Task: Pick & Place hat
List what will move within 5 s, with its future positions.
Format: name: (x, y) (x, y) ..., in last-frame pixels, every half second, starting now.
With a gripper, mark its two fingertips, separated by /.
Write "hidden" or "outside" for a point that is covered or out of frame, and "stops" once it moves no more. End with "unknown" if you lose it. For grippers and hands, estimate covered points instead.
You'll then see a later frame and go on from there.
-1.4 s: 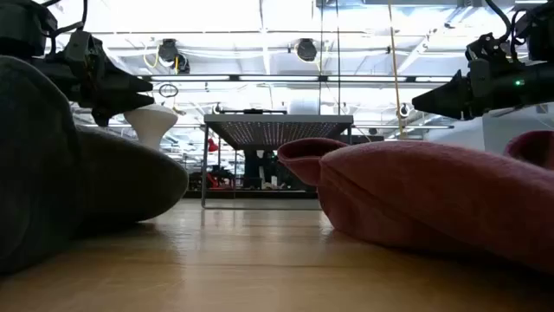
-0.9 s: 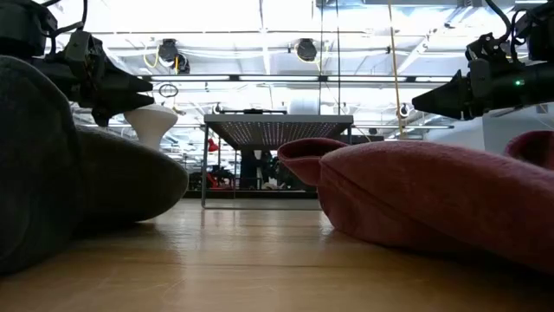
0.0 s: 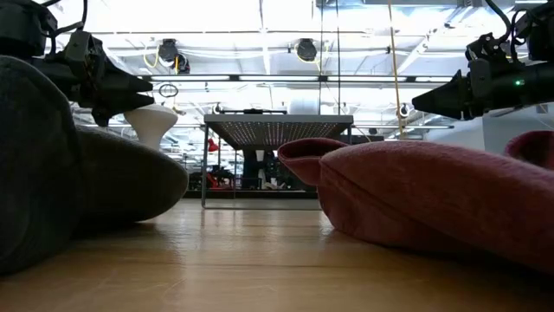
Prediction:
robot's left gripper: (157, 101)/(156, 89) (157, 101)/(156, 89) (157, 101)/(156, 89) (157, 101)/(156, 89) (148, 59)/(143, 42) (117, 26)/(118, 2) (78, 10)/outside (55, 14)/outside (36, 38)/(61, 21) outside/(21, 36) (20, 92)/(53, 88)

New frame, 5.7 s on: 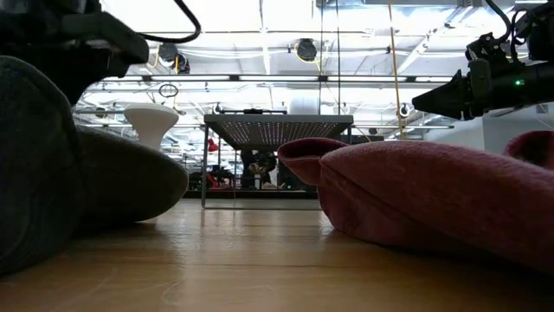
dark red hat: hidden hidden hidden hidden hidden (91, 87) (148, 29) (237, 6) (251, 8) (265, 10) hidden
robot's left gripper: (8, 137)/(43, 139) outside/(26, 158) outside/(15, 157) (0, 154)/(2, 154) (36, 129)/(36, 129) (70, 37)/(70, 37) outside outside outside outside outside
robot's right gripper: (417, 108)/(417, 110) (417, 108)/(417, 110) (417, 108)/(417, 110) (417, 108)/(417, 110) (417, 107)/(417, 110) (416, 104)/(416, 107) (416, 103)/(416, 106) (417, 111)/(416, 99) (416, 70)/(415, 70) (415, 10)/(417, 19) outside

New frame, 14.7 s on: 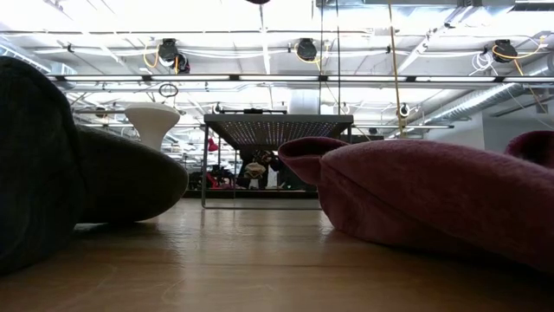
dark red hat: (258, 1) (262, 1) (267, 1) (271, 2) (277, 16) (283, 31) (285, 47) (281, 66) (278, 85) (277, 96) (277, 104)
robot's right gripper: outside outside outside outside outside outside (280, 12)/(280, 12) (272, 39)/(272, 39) (278, 59)/(278, 59) (282, 74)/(282, 74) (281, 85)/(281, 85)

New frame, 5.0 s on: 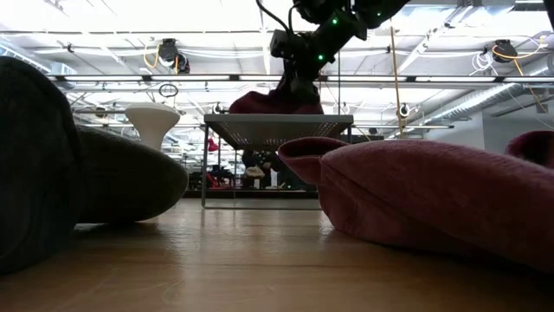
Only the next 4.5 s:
robot's right gripper: (281, 85)/(281, 85) (284, 94)/(284, 92) (290, 86)/(289, 78) (297, 55)/(298, 49) (334, 35)/(337, 36) (433, 54)/(428, 67) (483, 71)/(465, 80) (500, 150)/(479, 141) (486, 175)/(470, 163) (477, 169)/(476, 168)

